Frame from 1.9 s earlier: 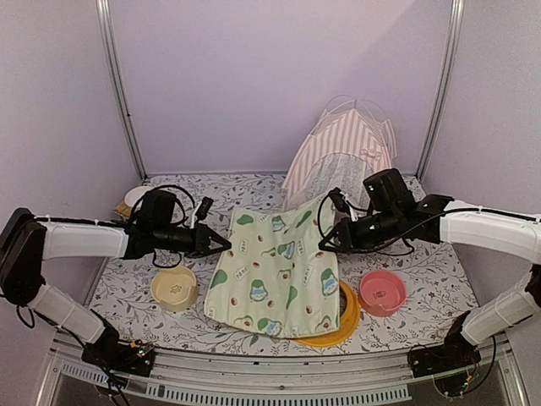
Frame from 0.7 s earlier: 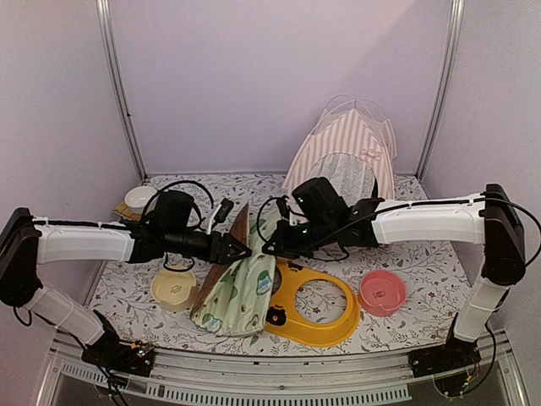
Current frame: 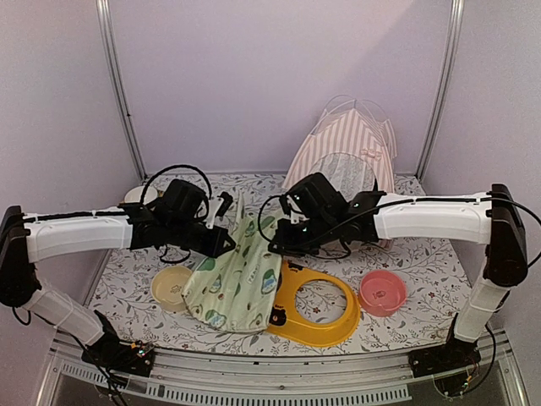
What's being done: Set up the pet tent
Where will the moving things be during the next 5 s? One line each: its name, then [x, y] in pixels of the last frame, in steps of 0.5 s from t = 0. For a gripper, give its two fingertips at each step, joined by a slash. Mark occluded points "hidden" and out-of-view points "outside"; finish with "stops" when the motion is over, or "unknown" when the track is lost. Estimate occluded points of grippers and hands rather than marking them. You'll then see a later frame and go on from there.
green avocado-print mat: [239, 272] [248, 275] [248, 272] [246, 272] [244, 272] [244, 272] [245, 271] [232, 266] [222, 260] [213, 249] [207, 245]
robot's left gripper: [234, 247]/[235, 247] [255, 252]/[257, 253] [263, 255]/[273, 260] [265, 262]/[280, 271] [262, 259]/[284, 272] [263, 261]/[277, 270] [269, 260]/[270, 261] [253, 252]/[255, 253] [240, 241]/[242, 241] [230, 225]/[231, 226] [222, 223]/[224, 224]
robot's right gripper: [269, 249]/[272, 249] [271, 244]/[271, 244] [268, 249]/[268, 249] [269, 253]/[269, 253] [266, 251]/[266, 252] [267, 252]/[268, 252] [270, 249]/[270, 249] [263, 219]/[287, 239] [303, 201]/[331, 217] [310, 205]/[338, 215] [310, 199]/[336, 207]

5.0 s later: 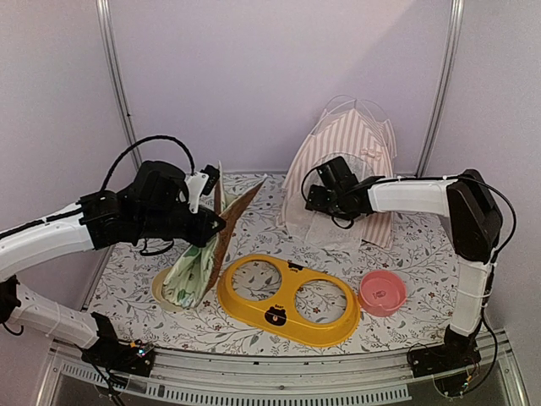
green avocado-print mat: [207, 245] [208, 248] [217, 251] [234, 257] [254, 259] [268, 253] [274, 244] [278, 245] [279, 258] stops
pink striped pet tent: [341, 179] [341, 179] [341, 179] [340, 180] [333, 187] [322, 191] [311, 197] stops
robot's left gripper: [222, 224]/[224, 224] [222, 228]/[223, 228] [231, 233]/[232, 234] [249, 243]/[250, 243] [271, 247]/[272, 248] [280, 241]/[280, 242] [290, 223]/[291, 224] [288, 218]/[299, 223] [266, 209]/[289, 220] [225, 215]/[251, 226] [215, 256]/[236, 270]
robot's right gripper: [311, 200]/[336, 208] [322, 203]/[324, 204] [321, 186]/[321, 186] [309, 147]/[309, 147] [295, 122]/[295, 122] [272, 133]/[272, 133] [260, 141]/[260, 141] [263, 153]/[263, 153] [267, 159]/[267, 159] [266, 166]/[267, 166] [265, 166]/[265, 166]

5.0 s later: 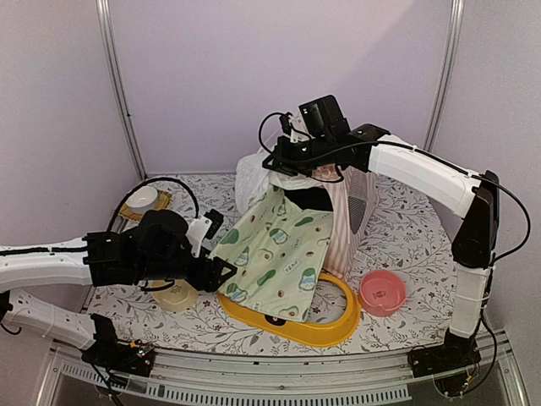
green avocado-print mat: [276, 257] [297, 242] [303, 220] [296, 209] [281, 211] [276, 220] [275, 228] [275, 232] [275, 233] [269, 228] [266, 215]
pink striped pet tent: [310, 196] [317, 190] [315, 172] [306, 165] [301, 170] [300, 176] [298, 181] [298, 184] [297, 184] [298, 183] [310, 182]
robot's left gripper: [216, 258]/[236, 271] [245, 251]/[246, 251] [262, 217]/[262, 218] [249, 206]/[250, 206] [231, 182]/[233, 180] [229, 213]/[231, 212] [222, 223]/[231, 219] [207, 217]/[225, 213] [208, 230]/[228, 233] [226, 278]/[247, 281] [237, 277]/[258, 275]
robot's right gripper: [265, 166]/[265, 166] [261, 167]/[261, 167] [262, 168]/[262, 168] [259, 154]/[260, 155] [249, 149]/[250, 149] [249, 188]/[267, 189] [289, 182]/[320, 179] [336, 206]/[364, 205] [334, 206]/[350, 206] [337, 207]/[339, 207] [334, 206]/[335, 206]

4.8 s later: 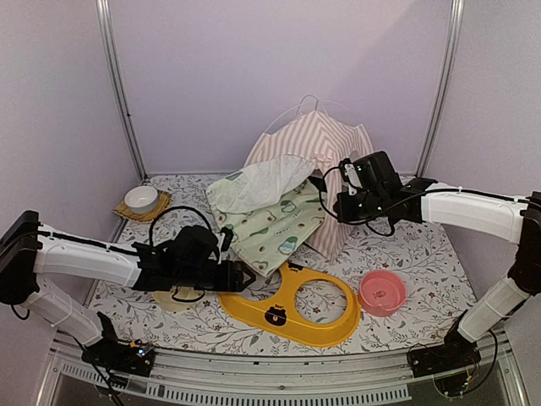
green avocado-print mat: [267, 219] [265, 207] [272, 201] [282, 195] [284, 193] [281, 194] [280, 195] [282, 195] [291, 196] [300, 198] [301, 200]
pink striped pet tent: [308, 182] [316, 182] [323, 183] [326, 184] [327, 184] [326, 184] [326, 184] [328, 185] [332, 186] stops
robot's left gripper: [234, 279]/[255, 278] [249, 268]/[269, 263] [265, 246]/[269, 245] [296, 221]/[297, 221] [292, 225]/[306, 222] [234, 214]/[250, 210] [224, 218]/[240, 216] [242, 196]/[249, 194] [265, 190]/[265, 190] [280, 192]/[281, 192] [283, 198]/[283, 197]
robot's right gripper: [335, 208]/[336, 208] [331, 208]/[332, 208] [329, 209]/[329, 209] [324, 212]/[325, 212] [324, 212]/[324, 212] [326, 214]/[327, 214] [326, 215]/[327, 214] [329, 214]/[330, 213] [327, 216]/[328, 216] [326, 220]/[327, 219] [322, 222]/[323, 222]

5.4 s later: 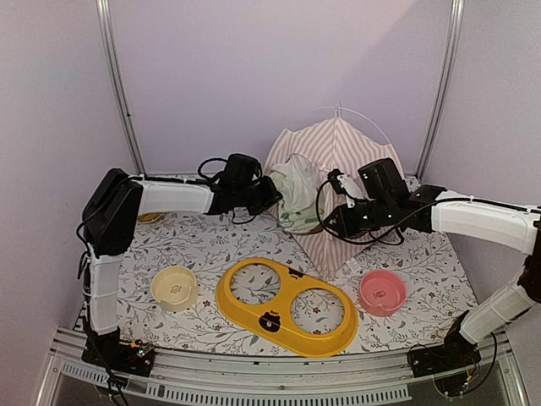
robot's left gripper: [280, 197]/[281, 197] [284, 198]/[284, 198] [273, 211]/[288, 201] [256, 234]/[273, 227] [277, 235]/[290, 229] [291, 227]/[295, 225] [271, 237]/[283, 231] [281, 236]/[290, 231] [297, 219]/[298, 218] [284, 234]/[298, 228] [258, 197]/[277, 192]

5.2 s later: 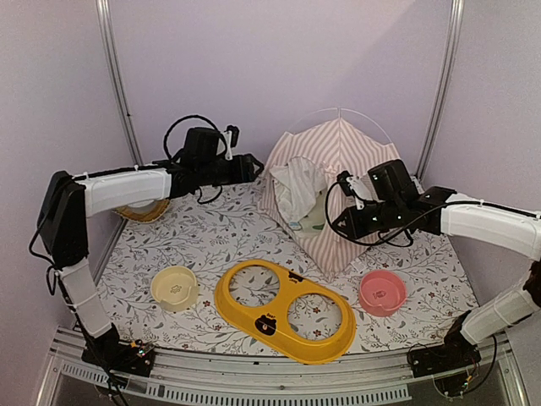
pink striped pet tent: [333, 192] [333, 192] [335, 193] [326, 188] [315, 185] [320, 184] [316, 184] stops
robot's left gripper: [245, 171]/[264, 168] [259, 155]/[276, 160] [270, 157]/[279, 162] [264, 172]/[265, 173] [265, 191]/[265, 191] [266, 195]/[267, 195] [269, 194]/[269, 194] [269, 194]/[270, 194] [271, 193]/[272, 193] [273, 196]/[273, 196] [276, 196]/[277, 196]
robot's right gripper: [334, 226]/[335, 226] [336, 227]/[336, 227] [340, 226]/[340, 226] [346, 218]/[348, 217] [349, 198]/[371, 197] [360, 185]/[389, 186] [305, 218]/[318, 215] [290, 208]/[295, 207] [288, 209]/[292, 208] [290, 211]/[291, 211] [289, 222]/[292, 222]

